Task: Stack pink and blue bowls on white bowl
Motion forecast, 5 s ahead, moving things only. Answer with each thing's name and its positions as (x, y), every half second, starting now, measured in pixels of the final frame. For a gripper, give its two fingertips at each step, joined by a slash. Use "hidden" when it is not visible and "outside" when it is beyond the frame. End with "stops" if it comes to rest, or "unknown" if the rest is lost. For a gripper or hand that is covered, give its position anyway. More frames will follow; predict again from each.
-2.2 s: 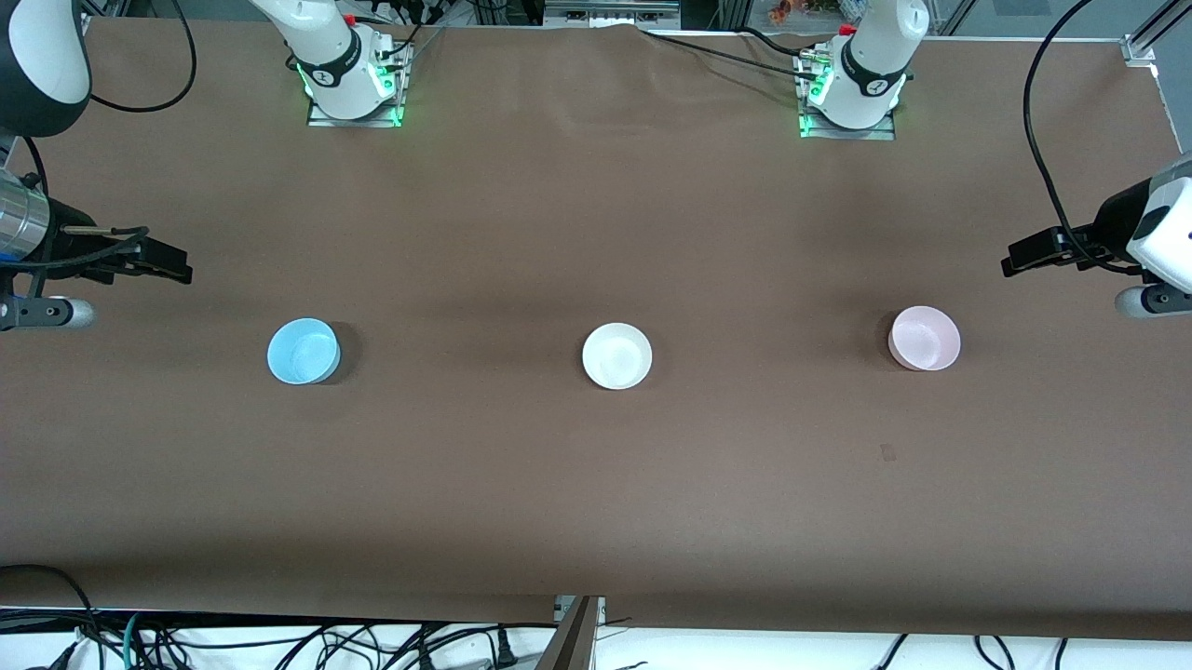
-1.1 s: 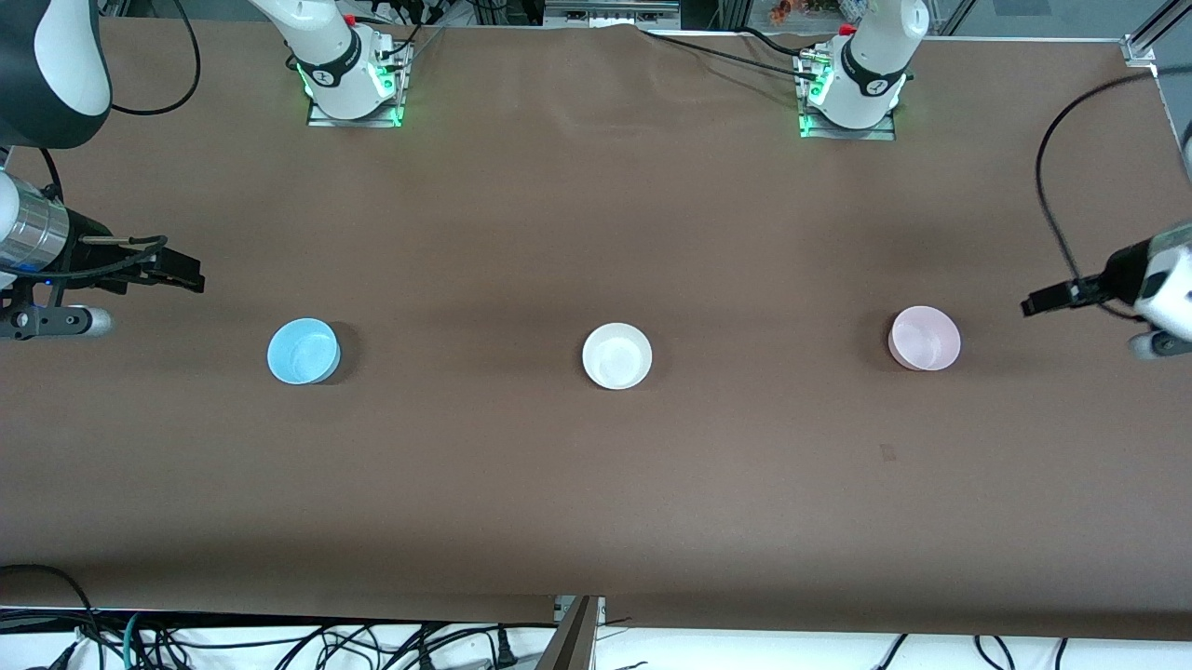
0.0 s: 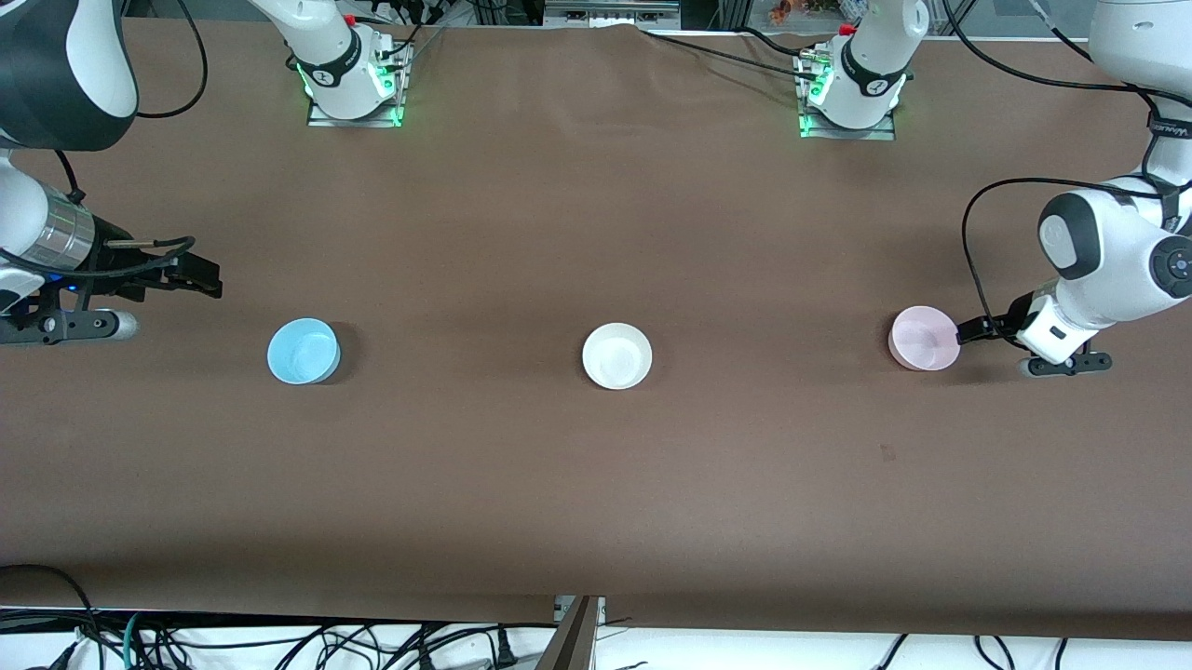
pink bowl: (924, 339) (924, 339) (926, 338) (906, 345) (809, 364) (674, 364) (624, 364) (615, 356) stops
robot's left gripper: (962, 339)/(1009, 335) (950, 336)/(989, 334) (957, 337)/(964, 336) (951, 338)/(953, 338) (842, 361)/(844, 361) (693, 352)/(694, 352) (648, 353)/(650, 353) (644, 346)/(646, 345) (645, 338)/(649, 337) (680, 348)/(712, 339) (810, 362)/(865, 352)
robot's right gripper: (146, 294)/(216, 291) (145, 295)/(215, 292) (158, 297)/(228, 292) (172, 287)/(242, 280) (141, 237)/(213, 233) (116, 247)/(193, 245) (104, 283)/(184, 281) (133, 308)/(209, 304) (140, 308)/(215, 304) (155, 332)/(225, 329) (147, 332)/(215, 331)

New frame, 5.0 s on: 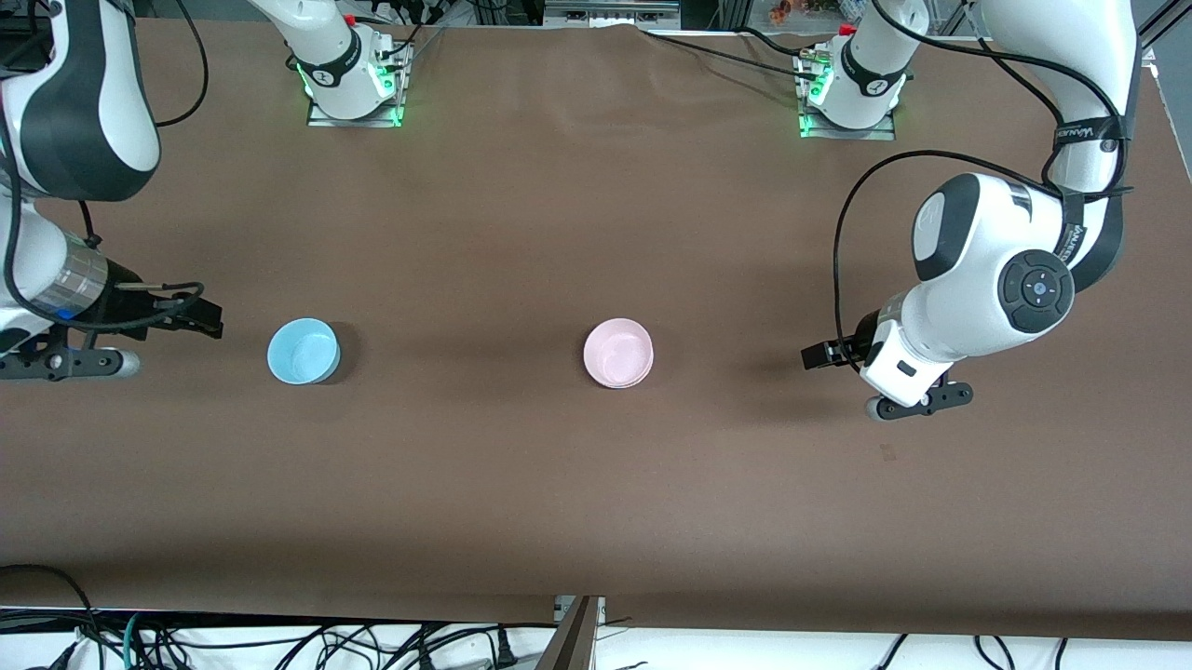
blue bowl: (304, 352) (304, 352) (304, 352) (304, 352) (304, 352) (304, 352) (302, 348) (299, 345) (305, 341) (324, 336) (343, 332)
robot's left gripper: (808, 362)/(863, 351) (923, 373)/(983, 371) (1056, 327)/(1121, 316) (1056, 291)/(1129, 283) (1038, 295)/(1110, 289) (1026, 298)/(1097, 294) (1032, 312)/(1106, 307) stops
robot's right gripper: (148, 333)/(217, 332) (194, 314)/(257, 314) (234, 320)/(290, 321) (277, 329)/(328, 328) (292, 337)/(340, 336) (305, 340)/(350, 339) (318, 341)/(348, 340) (331, 343)/(333, 343) (325, 347)/(327, 347) (300, 351)/(301, 350) (373, 333)/(375, 333)

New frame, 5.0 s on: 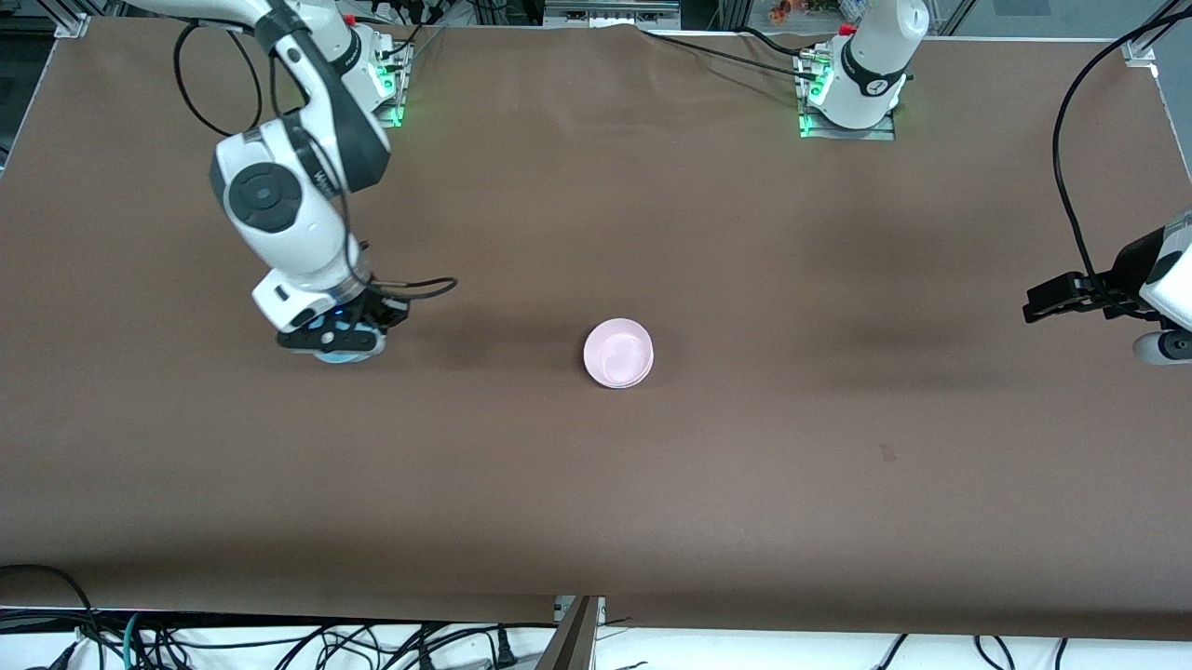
blue bowl: (345, 331) (404, 307) (463, 302) (538, 296) (570, 313) (600, 330) (609, 341) (602, 355) (610, 358) stops
robot's right gripper: (381, 330)/(382, 330) (440, 308)/(441, 308) (500, 302)/(501, 302) (574, 298)/(575, 298) (606, 325)/(608, 325) (635, 332)/(636, 331) (639, 342)/(641, 341) (635, 351)/(637, 351) (643, 359)/(645, 358) stops

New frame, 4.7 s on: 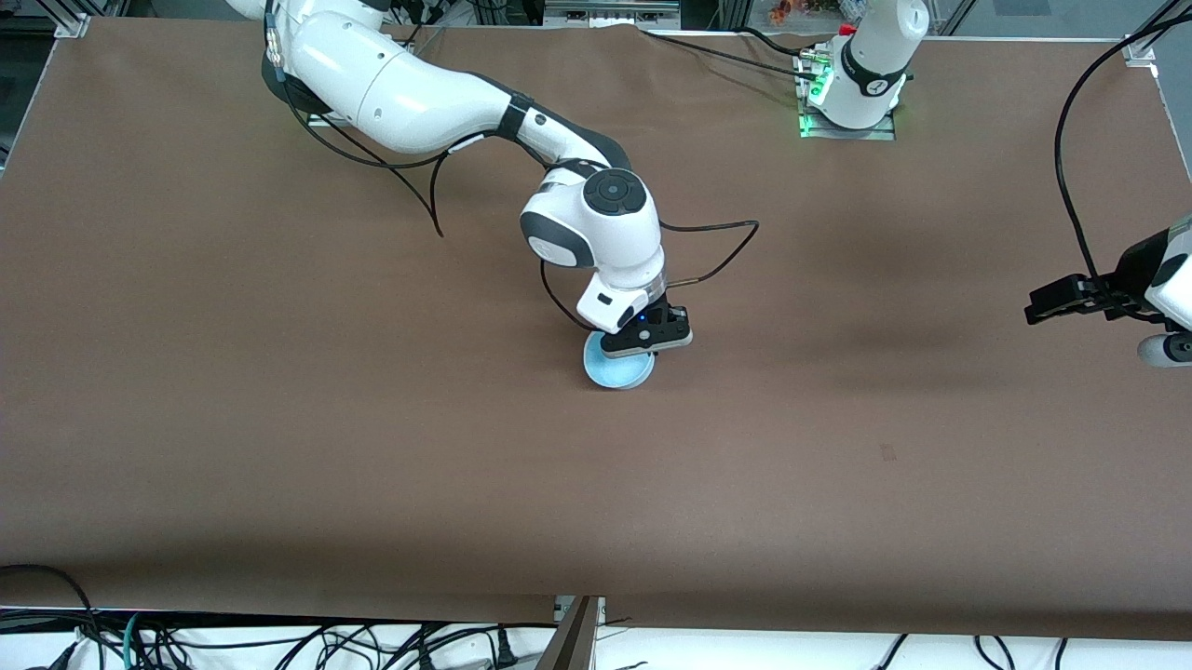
robot's right gripper: (651, 353)/(653, 352) (648, 354)/(649, 354) (644, 356)/(645, 356) (635, 363)/(653, 360) (635, 369)/(658, 365) (642, 368)/(650, 367) (641, 369)/(643, 368) (632, 379)/(635, 378) (626, 383)/(629, 383) (599, 377)/(602, 377) (456, 372)/(461, 371)

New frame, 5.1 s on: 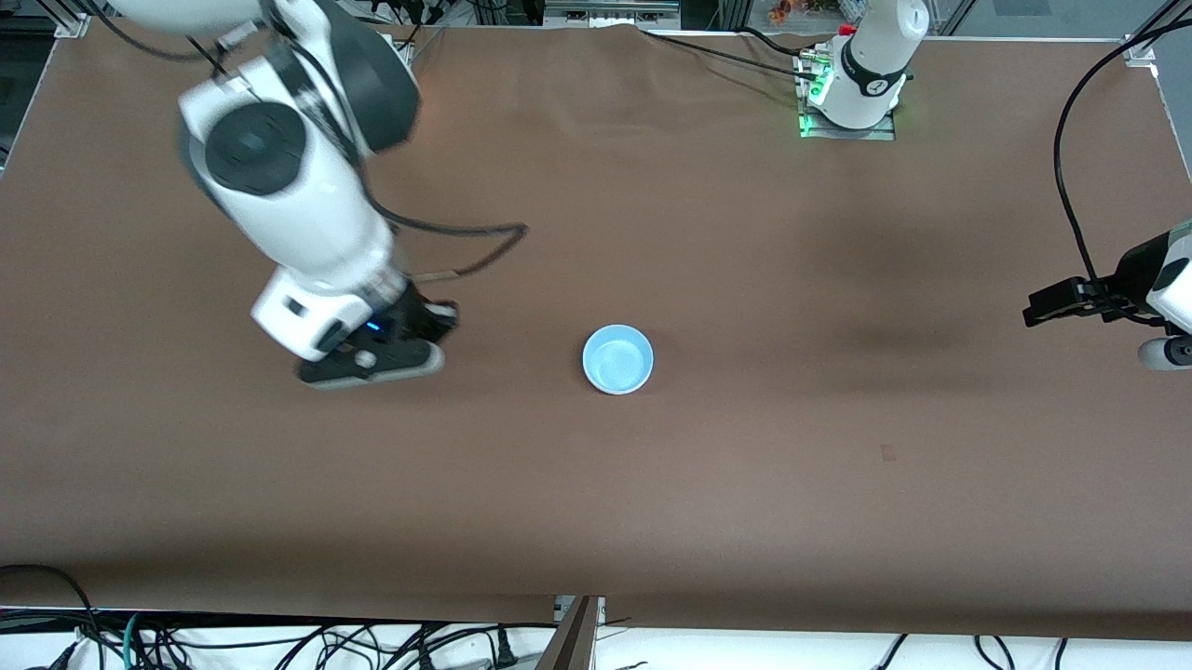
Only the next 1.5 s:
robot's right gripper: (418, 355)/(424, 354) (271, 277)/(281, 277) (203, 234)/(213, 234) (129, 249)/(169, 254)

